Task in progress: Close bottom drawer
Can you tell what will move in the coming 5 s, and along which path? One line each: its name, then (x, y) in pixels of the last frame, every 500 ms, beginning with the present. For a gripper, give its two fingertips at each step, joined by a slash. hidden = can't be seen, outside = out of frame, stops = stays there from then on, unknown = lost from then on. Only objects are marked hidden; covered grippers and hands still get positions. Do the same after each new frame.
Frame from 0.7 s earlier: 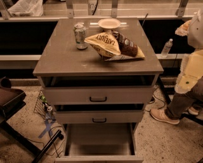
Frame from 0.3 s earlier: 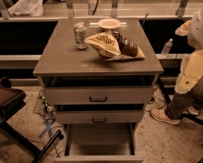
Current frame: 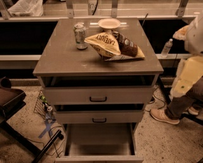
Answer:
robot gripper: (173, 37)/(174, 96) (162, 63)/(160, 118) (155, 86)/(146, 136) (149, 108)/(132, 151) (148, 115)/(128, 154) (149, 116)/(128, 153) (154, 127)/(135, 159) (156, 139)/(142, 162) (149, 152)/(140, 162) (144, 162)/(139, 162) outside

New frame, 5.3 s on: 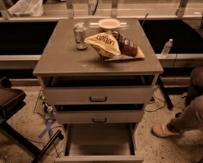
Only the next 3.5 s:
gray bottom drawer with black handle: (100, 145) (100, 145) (100, 144) (100, 139) (100, 134) (100, 130) (100, 127) (100, 125)
black and silver reacher tool: hidden hidden (195, 132) (196, 145) (191, 142) (187, 117) hidden hidden
robot gripper: outside outside (122, 162)/(122, 162) (118, 155)/(119, 157) (115, 147)/(115, 149) (112, 139)/(113, 142) (109, 134)/(109, 137) (106, 132)/(106, 134)

